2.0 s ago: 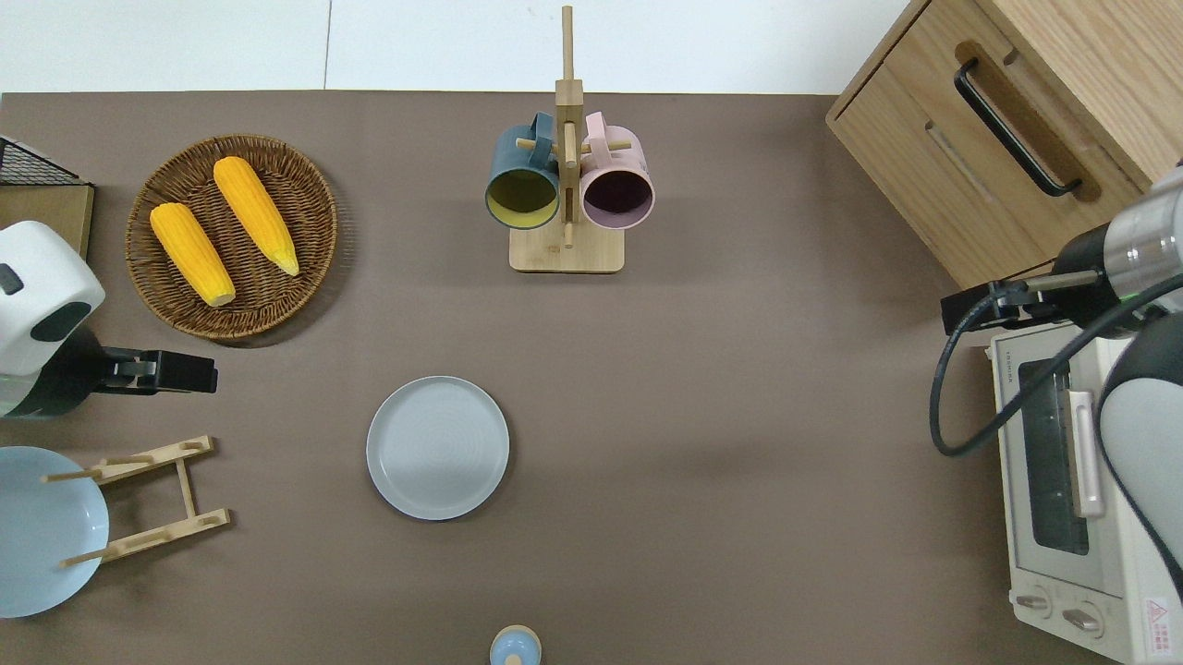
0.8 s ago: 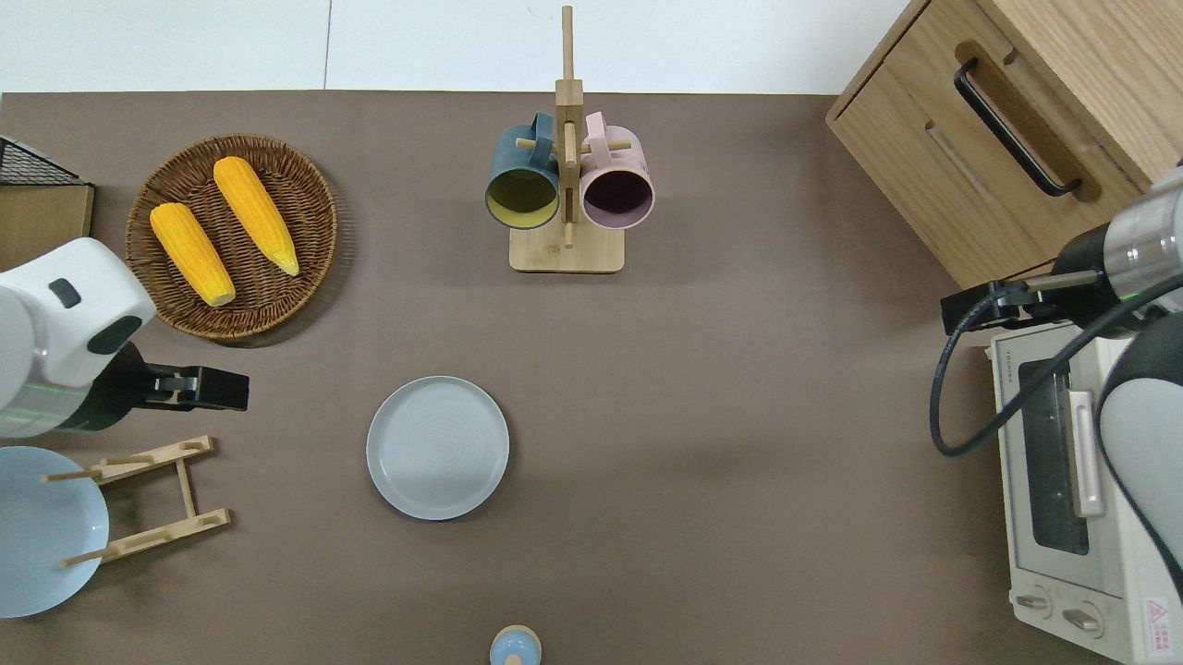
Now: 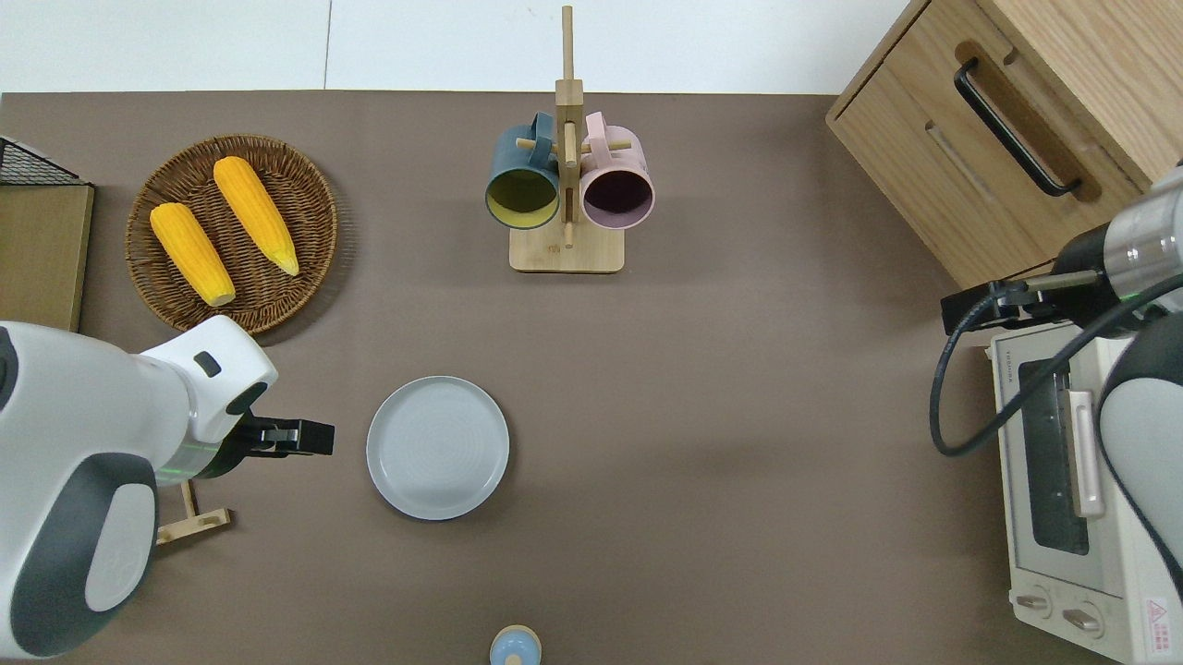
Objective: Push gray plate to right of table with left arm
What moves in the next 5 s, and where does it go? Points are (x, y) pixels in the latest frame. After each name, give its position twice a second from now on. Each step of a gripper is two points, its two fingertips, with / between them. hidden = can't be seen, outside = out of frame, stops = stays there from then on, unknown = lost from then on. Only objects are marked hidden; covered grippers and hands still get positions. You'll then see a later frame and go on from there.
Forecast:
gray plate: (438, 447) (438, 447) (438, 447) (438, 447) (438, 447) (438, 447) (439, 449) (440, 453) (447, 453) (494, 456) (557, 448)
robot's left gripper: (316, 445)/(232, 445) (340, 458)/(262, 458) (363, 459)/(289, 462) (382, 468)/(313, 473) (399, 466)/(333, 471) (396, 465)/(340, 470) (378, 466)/(365, 467) (373, 462)/(371, 463) (380, 463)/(379, 463) (427, 464)/(426, 464) (488, 460)/(487, 460)

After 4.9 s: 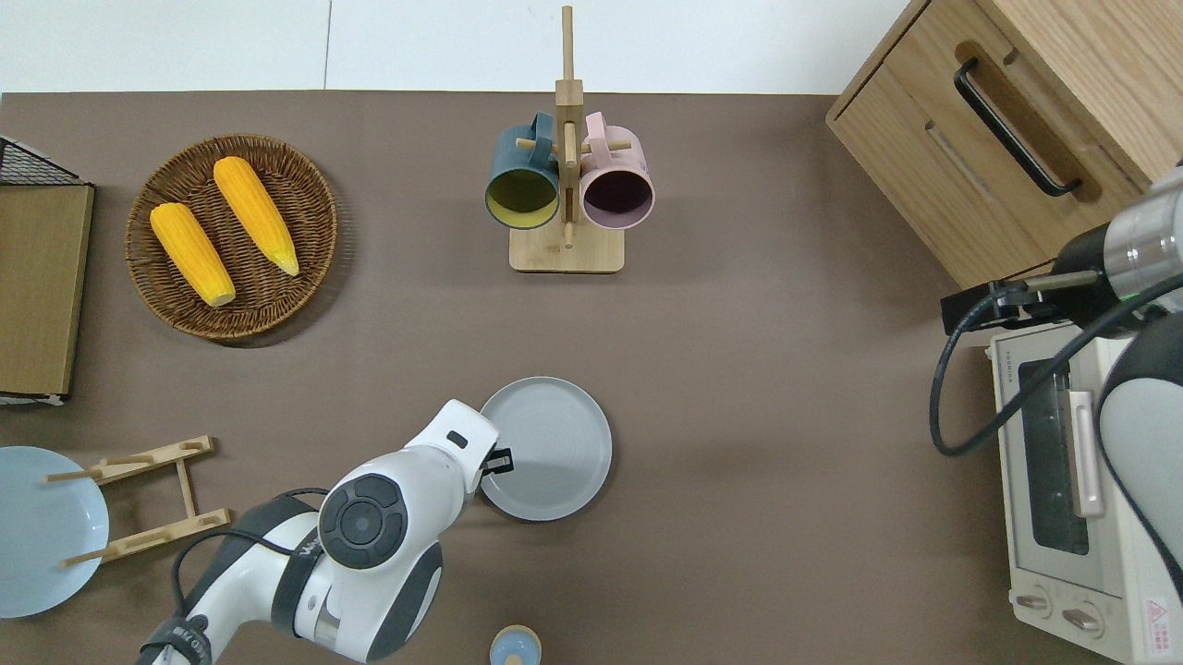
gray plate: (542, 449) (599, 447) (639, 441) (686, 439) (728, 443) (742, 442) (756, 440) stops
robot's left gripper: (473, 460)/(472, 460) (535, 462)/(534, 462) (573, 456)/(573, 457) (620, 459)/(619, 459) (665, 466)/(664, 466) (690, 465)/(689, 465) (709, 455)/(679, 466) (725, 443)/(665, 466) (710, 429)/(648, 451) (644, 414)/(578, 432) (564, 406)/(492, 420)

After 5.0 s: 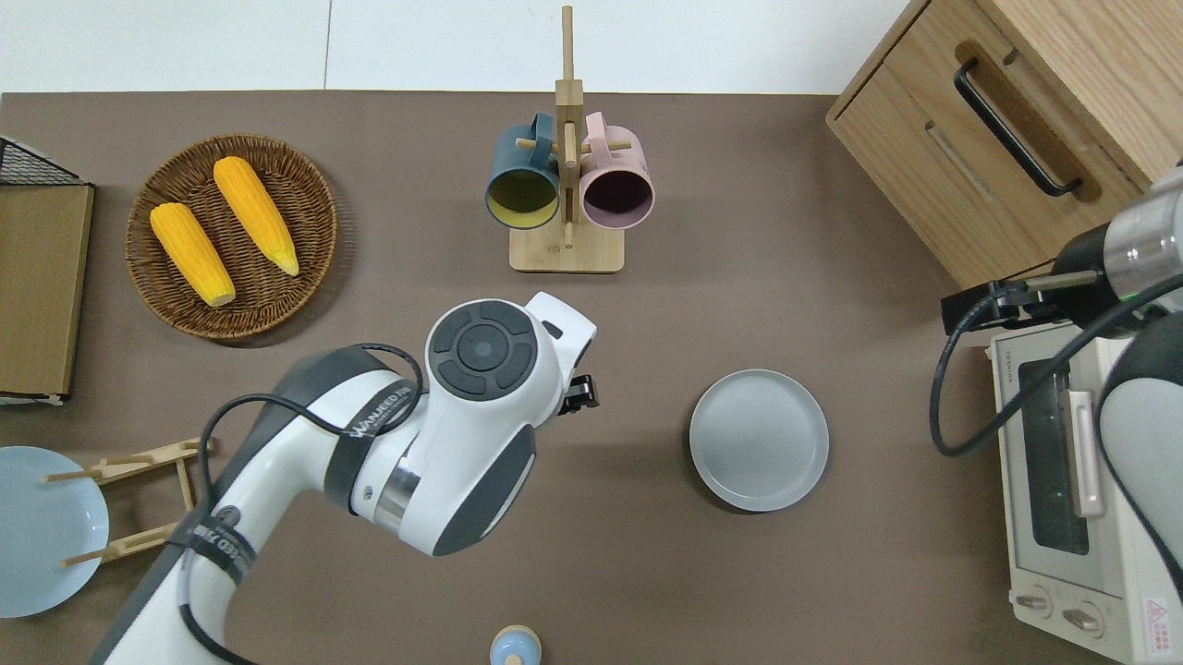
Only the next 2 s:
robot's left gripper: (564, 406)/(492, 420) (489, 406)/(410, 415) (384, 400)/(301, 404) (258, 409)/(170, 407) (218, 400)/(125, 397)

